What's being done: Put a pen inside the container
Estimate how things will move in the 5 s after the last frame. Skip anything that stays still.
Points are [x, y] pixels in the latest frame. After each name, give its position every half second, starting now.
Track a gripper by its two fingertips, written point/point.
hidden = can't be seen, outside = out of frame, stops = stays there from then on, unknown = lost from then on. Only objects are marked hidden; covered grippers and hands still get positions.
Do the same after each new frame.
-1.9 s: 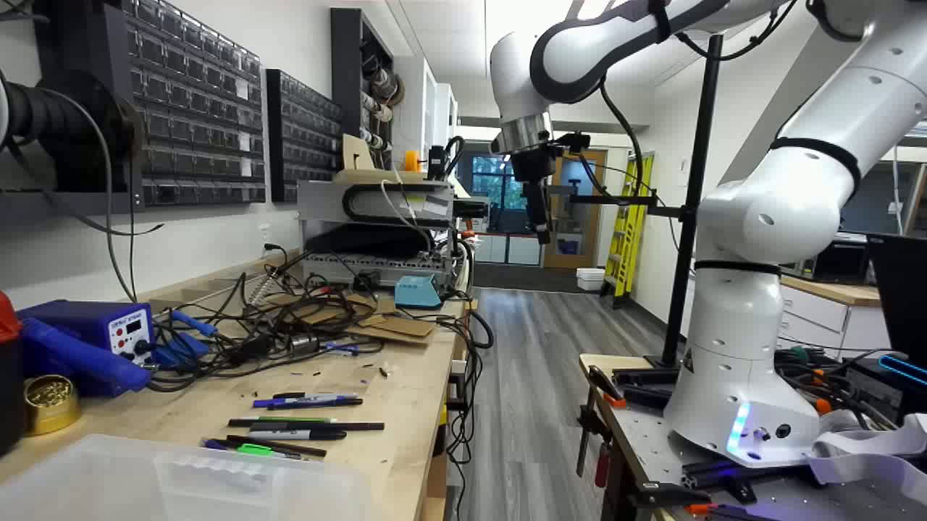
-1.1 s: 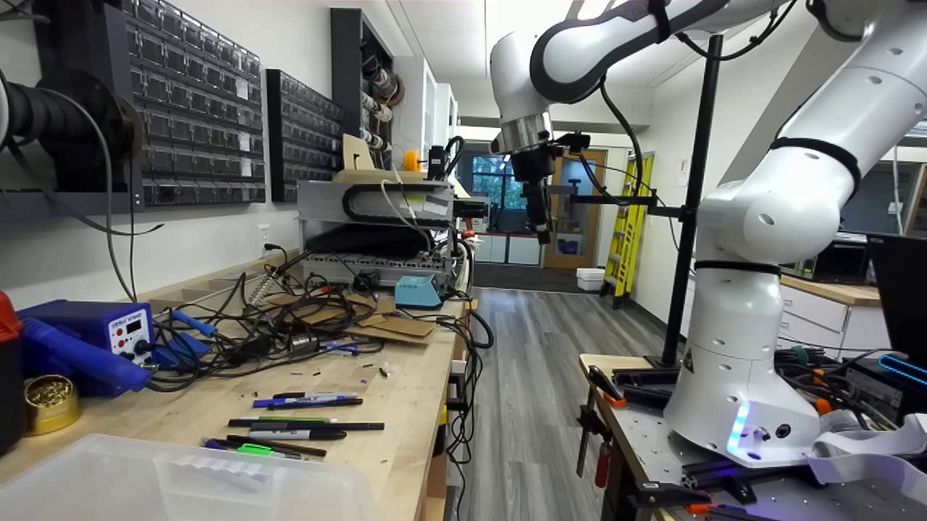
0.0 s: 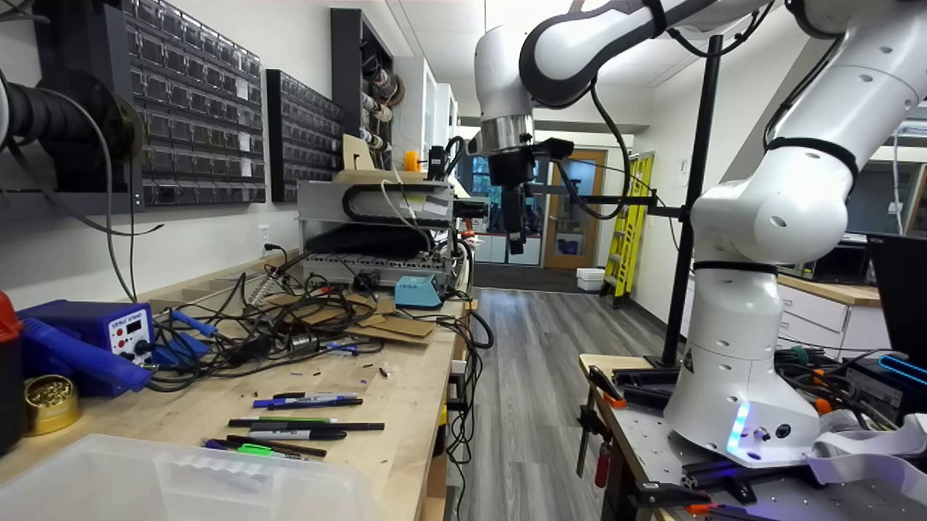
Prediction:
gripper: [520, 242]/[517, 253] [484, 269]/[477, 282] [454, 283]/[445, 300] [453, 282]/[444, 299] [441, 291]/[431, 309] [413, 314]/[400, 336] [379, 348]/[363, 375] [359, 375]/[342, 407] [352, 387]/[336, 421] [359, 389]/[345, 423] [364, 395]/[351, 430]

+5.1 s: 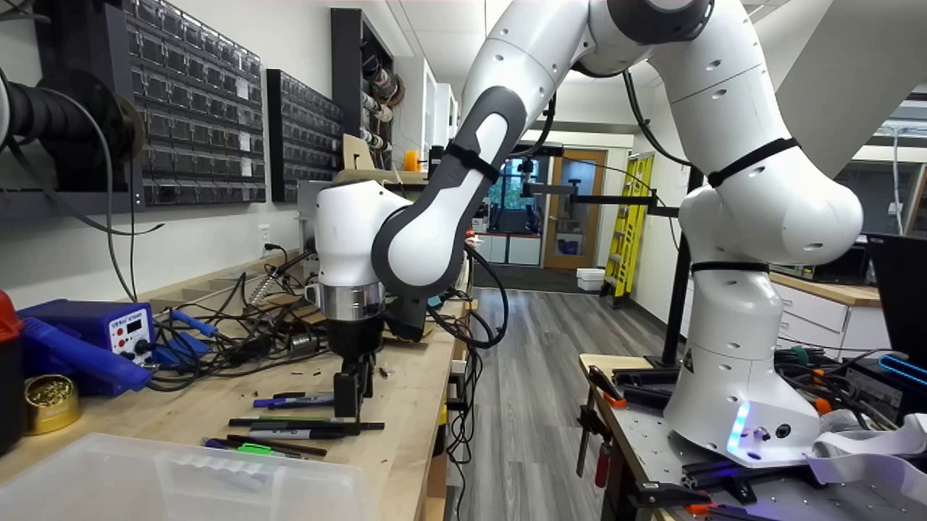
long black pen: [306, 424] [306, 424] [306, 424] [318, 422] [308, 386] [293, 331] [281, 323] [263, 336] [251, 385] hidden hidden
gripper: [365, 396]/[353, 431] [371, 401]/[361, 435] [370, 417]/[365, 438] [366, 424]/[365, 428] [355, 390]/[353, 393] [341, 341]/[339, 344] [343, 330]/[341, 332] [339, 343]/[337, 346] [348, 388]/[345, 392] [338, 479]/[333, 487] outside

